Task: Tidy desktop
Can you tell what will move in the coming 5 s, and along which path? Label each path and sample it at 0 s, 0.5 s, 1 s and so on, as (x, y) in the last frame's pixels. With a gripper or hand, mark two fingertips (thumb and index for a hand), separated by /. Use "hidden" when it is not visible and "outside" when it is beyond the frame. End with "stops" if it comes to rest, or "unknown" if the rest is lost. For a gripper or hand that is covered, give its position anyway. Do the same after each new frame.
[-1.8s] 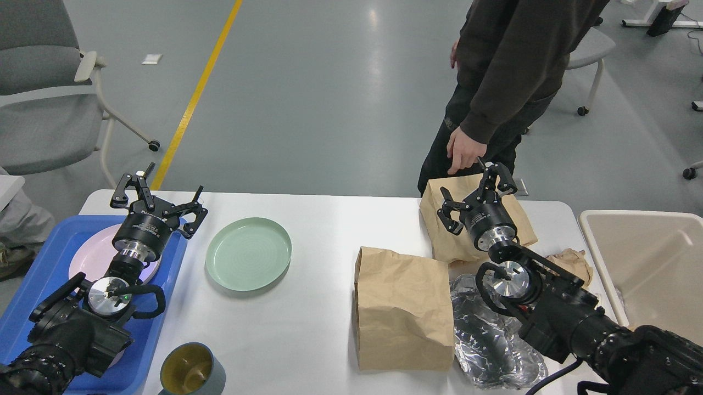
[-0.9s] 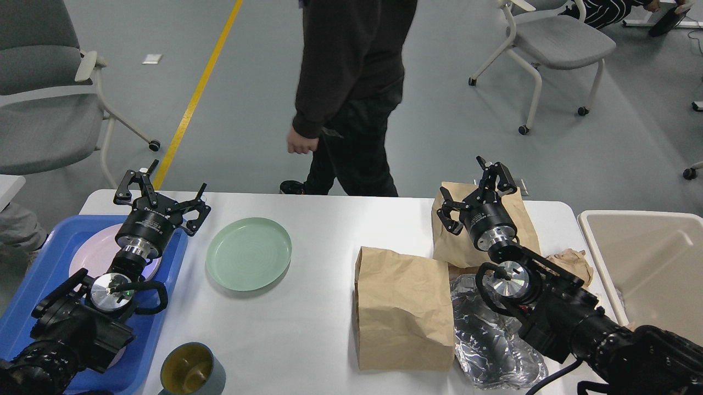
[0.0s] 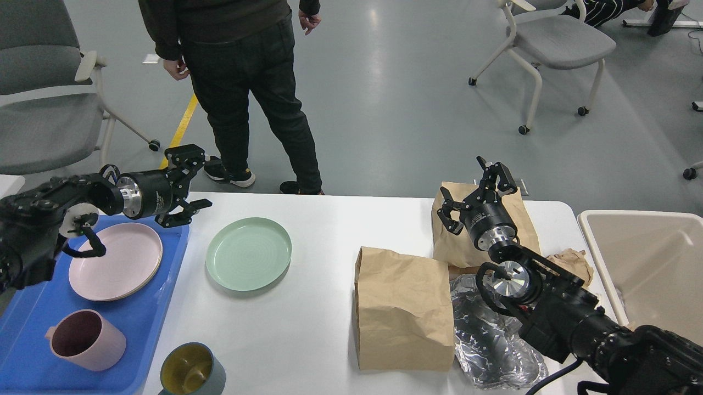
dark teal mug: (192, 372) (192, 372) (192, 372) (192, 372) (192, 372) (192, 372) (193, 373) (199, 359) (192, 289) (76, 256) (14, 281)
hand on the left: (187, 72)/(181, 79) (116, 7)/(111, 13) (144, 46)/(142, 56) (171, 44)/(167, 53) (199, 43)/(192, 50) outside (72, 3)/(67, 8) (101, 10)/(106, 19) (91, 10)/(98, 17) (129, 30)/(129, 40) (219, 35)/(218, 47)
hand on the right: (303, 26)/(308, 33) (253, 13)/(257, 20) outside outside outside outside outside outside outside (243, 3)/(246, 7) outside
robot's left gripper: (219, 160)/(207, 198) (244, 192)/(207, 213) (230, 258)/(183, 256) (199, 319)/(145, 316) (185, 352)/(131, 345) (186, 362)/(143, 354) (170, 368)/(170, 368) (179, 359)/(179, 359) (188, 281)/(188, 281) (39, 240)/(39, 240) outside

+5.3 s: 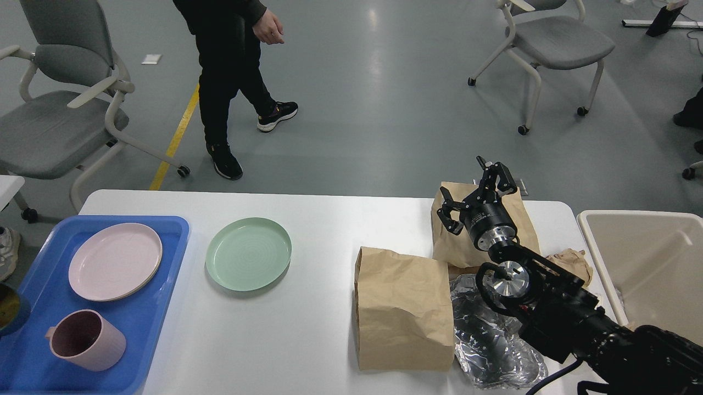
dark teal mug: (5, 309) (14, 338) (17, 342) (20, 345) stops
hand on the left: (281, 32)/(282, 43) (288, 13)/(285, 21) outside outside (377, 13)/(370, 22) outside (507, 14)/(504, 24) (487, 20)/(483, 30) outside (401, 20)/(396, 27) (324, 36)/(321, 42)
hand on the right: outside outside outside outside outside outside outside outside (517, 80)/(521, 88) (450, 116)/(456, 123) (388, 94)/(392, 101)
robot's left gripper: outside outside outside (2, 331)/outside (76, 219)/(23, 226) (210, 150)/(162, 145) (227, 218)/(184, 214) (236, 229)/(195, 229) (249, 265)/(210, 271) (248, 267)/(210, 276) (238, 271)/(201, 282)

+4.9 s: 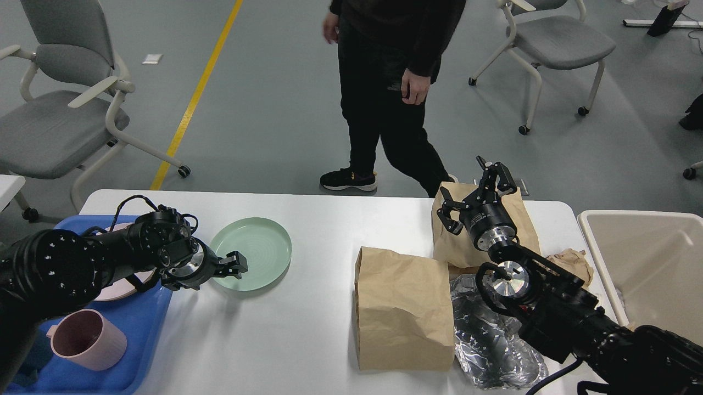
light green plate: (248, 255) (248, 255) (266, 286) (272, 286) (267, 254) (165, 179) (80, 250) (69, 271) (59, 279) (56, 257) (55, 234)
hand on the left: (335, 37)/(330, 44) (281, 31)/(289, 36) (171, 65)/(184, 73) (113, 81)/(121, 89) (83, 63)/(75, 73) outside outside outside outside outside outside
hand on the right: (403, 95)/(406, 103) (330, 88)/(335, 94) outside outside (203, 111)/(199, 120) (118, 146)/(111, 154) (20, 159)/(14, 165) (11, 108)/(14, 121) outside outside outside
robot's left gripper: (237, 271)/(199, 281) (238, 289)/(225, 293) (233, 305)/(233, 305) (223, 299)/(223, 299) (222, 252)/(222, 252) (107, 199)/(107, 199) (28, 283)/(28, 283) (23, 315)/(23, 315) (13, 325)/(13, 325) (5, 287)/(5, 287) outside

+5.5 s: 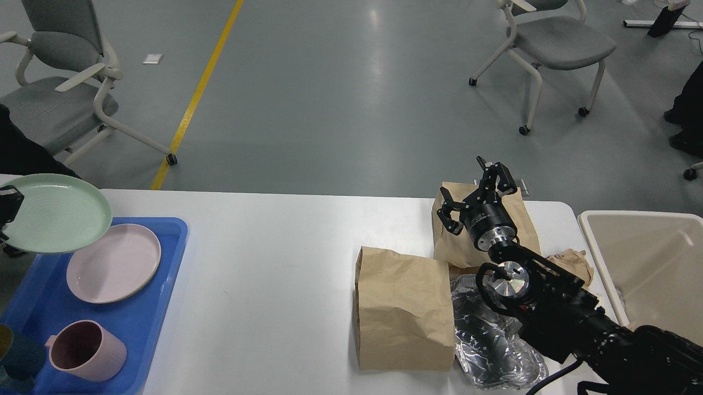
light green plate: (55, 213) (117, 210) (116, 223) (104, 248) (110, 260) stops
robot's left gripper: (11, 231)/(11, 231) (95, 211)/(94, 212) (72, 245)/(71, 246) (39, 249)/(34, 253) (52, 233)/(14, 258) outside outside/(12, 196) outside (16, 147)/(56, 181) (77, 129)/(118, 156) (102, 133)/(143, 158)

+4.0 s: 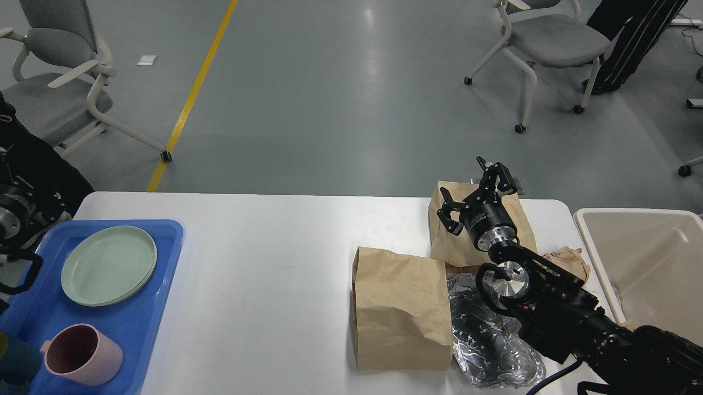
robot's left gripper: (13, 148)/(53, 182) (75, 129)/(117, 156) (103, 133)/(143, 158) (96, 130)/(137, 154) stops
robot's right gripper: (475, 157)/(443, 186) (476, 157)/(443, 185) (475, 157)/(443, 185) (476, 157)/(443, 185) (476, 157)/(443, 185) (507, 124)/(472, 153) (558, 120)/(521, 150) (570, 130)/(532, 159) (554, 99)/(518, 132) (449, 113)/(477, 133) (415, 207)/(456, 210)

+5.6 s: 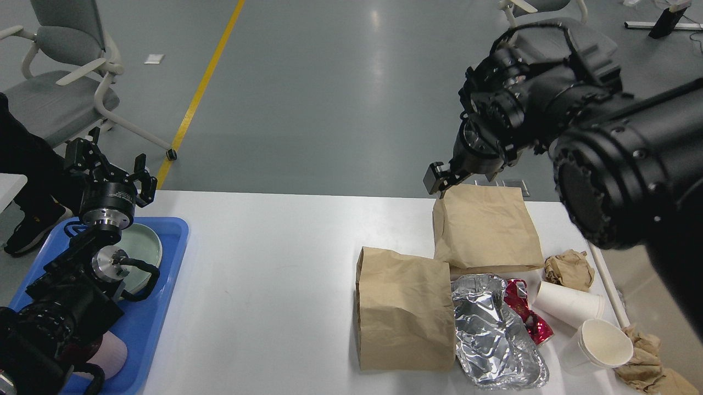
brown paper bag: (484, 227) (484, 227) (485, 227) (487, 223) (485, 214) (485, 202) (582, 171) (689, 163) (664, 276) (648, 335) (644, 329)
robot's right gripper: (445, 202)/(489, 185) (436, 229)/(478, 229) (451, 233)/(492, 235) (454, 229)/(481, 232) (462, 230)/(462, 230) (467, 185)/(467, 185) (530, 56)/(530, 56) outside outside (604, 161)/(649, 186) (462, 165)/(520, 169)

